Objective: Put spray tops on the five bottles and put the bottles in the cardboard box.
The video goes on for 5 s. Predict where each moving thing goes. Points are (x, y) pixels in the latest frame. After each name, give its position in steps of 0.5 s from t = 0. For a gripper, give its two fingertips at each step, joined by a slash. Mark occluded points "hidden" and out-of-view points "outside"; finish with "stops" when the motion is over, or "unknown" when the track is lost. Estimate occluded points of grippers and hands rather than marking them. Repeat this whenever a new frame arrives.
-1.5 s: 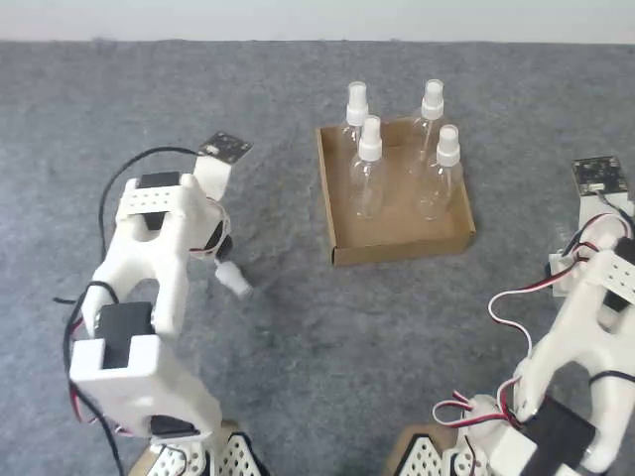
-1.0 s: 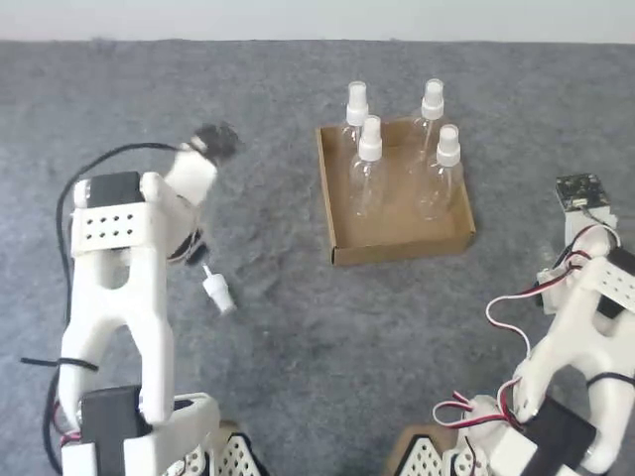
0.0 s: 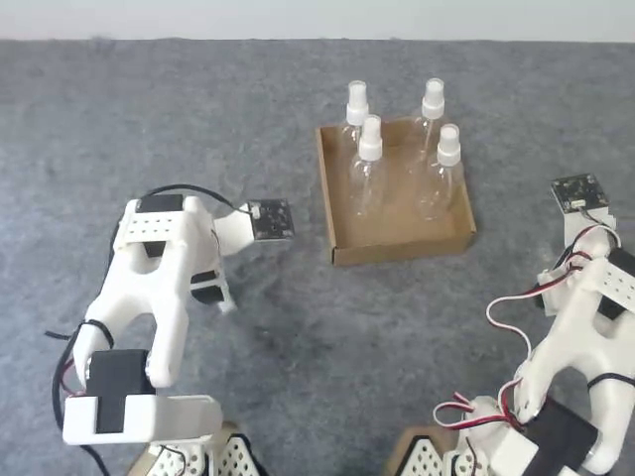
white spray top with tube: (214, 284) (215, 283) (216, 283) (216, 283) hidden (216, 283) (216, 283) (218, 282) (220, 282) (236, 280) (253, 276)
left gripper: (190, 262)/(195, 270) (204, 255)/(211, 261) (218, 248)/(227, 252) (203, 241)/(235, 246) (203, 240)/(253, 239) (179, 226)/(222, 222) (181, 229)/(223, 228) (183, 248)/(219, 252) (185, 275)/(212, 289) (214, 271)/(239, 288) (241, 256)/(262, 272)
right gripper: (556, 284)/(568, 282) (557, 283)/(569, 282) (559, 282)/(570, 283) (551, 278)/(563, 278) (546, 277)/(558, 276) (506, 284)/(518, 281) (538, 289)/(549, 286) (549, 292)/(561, 289) stops

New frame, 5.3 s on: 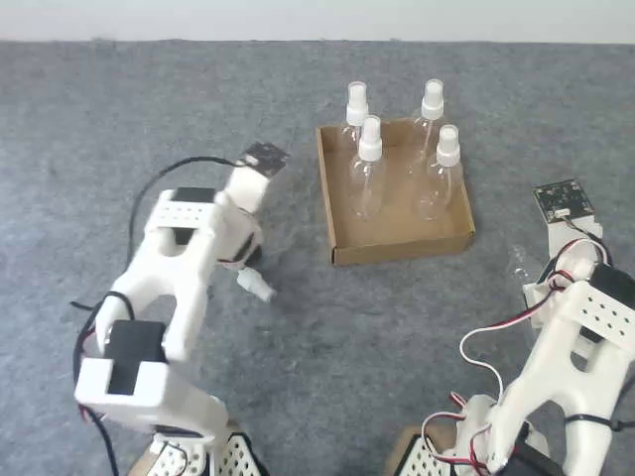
white spray top with tube: (249, 280) (249, 280) (249, 280) (250, 278) (246, 275) (241, 271) (243, 268) (225, 257) (208, 247) (209, 248) (224, 258)
left gripper: (228, 252)/(250, 264) (203, 243)/(225, 261) (236, 261)/(246, 290) (240, 261)/(253, 286) (239, 261)/(256, 282) (239, 259)/(256, 275) (250, 258)/(260, 268) (229, 244)/(241, 250) (208, 230)/(222, 233) (208, 231)/(223, 233) (221, 242)/(236, 245)
right gripper: (549, 292)/(561, 289) (549, 292)/(561, 289) (549, 292)/(561, 289) (549, 292)/(561, 289) (548, 293)/(560, 290) (547, 295)/(559, 292) (549, 297)/(561, 294) (552, 300)/(564, 296) (556, 303)/(568, 299) (545, 303)/(566, 297) (525, 301)/(559, 291)

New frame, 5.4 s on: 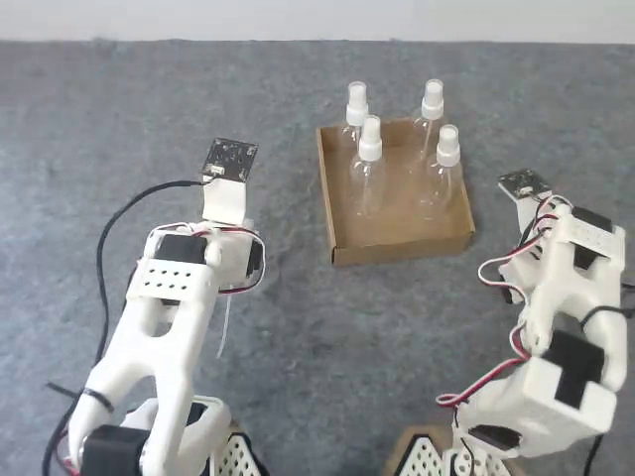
white spray top with tube: (236, 265) (236, 265) (236, 265) (236, 265) (234, 238) (194, 183) (157, 152) (156, 133) (167, 129) (178, 140) (193, 155)
left gripper: (232, 251)/(247, 254) (232, 251)/(247, 254) (232, 251)/(247, 254) (232, 251)/(247, 254) (229, 225)/(244, 228) (183, 172)/(207, 173) (144, 143)/(175, 141) (142, 129)/(176, 122) (153, 127)/(187, 119) (166, 139)/(199, 130) (176, 148)/(209, 140)
right gripper: (509, 299)/(554, 286) (516, 300)/(563, 285) (530, 283)/(570, 273) (529, 286)/(564, 273) (516, 241)/(555, 228) (411, 230)/(451, 209) (296, 260)/(333, 232) (247, 281)/(284, 249) (236, 285)/(275, 252) stops

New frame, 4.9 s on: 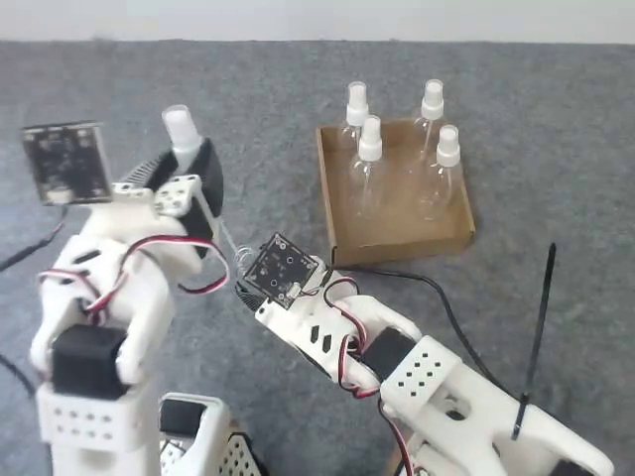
white spray top with tube: (188, 149) (213, 178) (238, 207) (263, 218) (288, 199) (313, 181) (326, 170) (331, 165) (359, 159) (397, 154) (402, 151)
clear plastic bottle: (268, 281) (270, 275) (272, 269) (282, 260) (303, 244) (324, 228) (335, 218) (340, 211) (364, 204) (395, 199) (394, 195)
left gripper: (176, 148)/(208, 139) (176, 149)/(212, 143) (176, 150)/(216, 147) (183, 158)/(223, 158) (198, 178)/(235, 178) (214, 197)/(247, 198) (234, 209)/(269, 215) (256, 217)/(297, 230) (250, 212)/(282, 223) (221, 198)/(231, 199) (221, 199)/(228, 201)
right gripper: (236, 285)/(275, 252) (239, 276)/(276, 244) (241, 268)/(277, 236) (251, 254)/(287, 223) (269, 231)/(309, 204) (288, 208)/(331, 184) (299, 196)/(345, 174) (306, 191)/(353, 169) (333, 182)/(381, 166) (366, 169)/(417, 163) (366, 160)/(419, 159)

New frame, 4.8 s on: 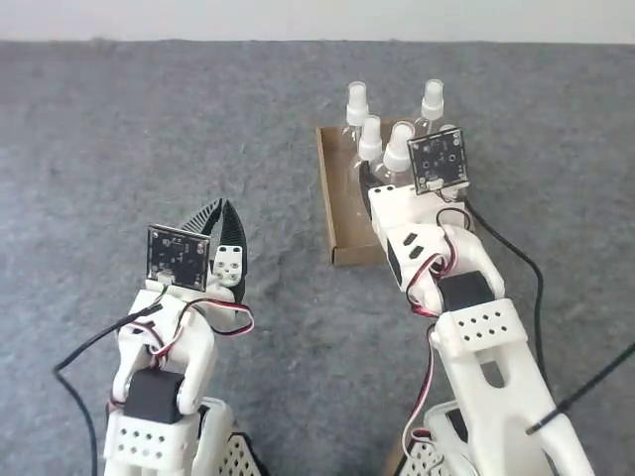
white spray top with tube: (399, 152) (406, 150) (402, 162) (404, 176) (402, 180) (402, 184) (403, 187) stops
clear plastic bottle: (393, 196) (395, 193) (393, 202) (395, 212) (395, 214) (396, 217) stops
left gripper: (221, 198)/(227, 199) (221, 200)/(228, 202) (221, 200)/(228, 202) (221, 200)/(228, 202) (221, 200)/(228, 202) (221, 200)/(228, 202) (221, 200)/(228, 202) (221, 200)/(228, 202) (220, 201)/(227, 203) (216, 203)/(223, 205) (203, 224)/(210, 224)
right gripper: (363, 162)/(417, 159) (371, 159)/(422, 159) (371, 174)/(420, 170) (375, 188)/(422, 185) (373, 192)/(422, 187) (372, 195)/(424, 187) (370, 197)/(427, 188) (372, 190)/(434, 183) (389, 195)/(453, 192) (421, 261)/(477, 257) (447, 296)/(490, 294)

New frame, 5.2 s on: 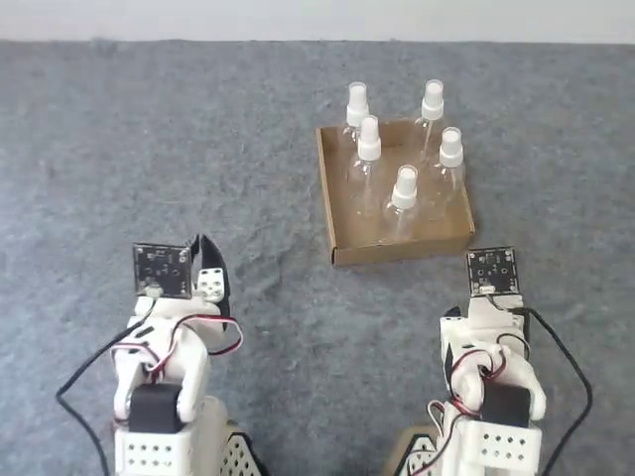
left gripper: (197, 234)/(203, 234) (206, 259)/(213, 260) (209, 299)/(217, 300) stops

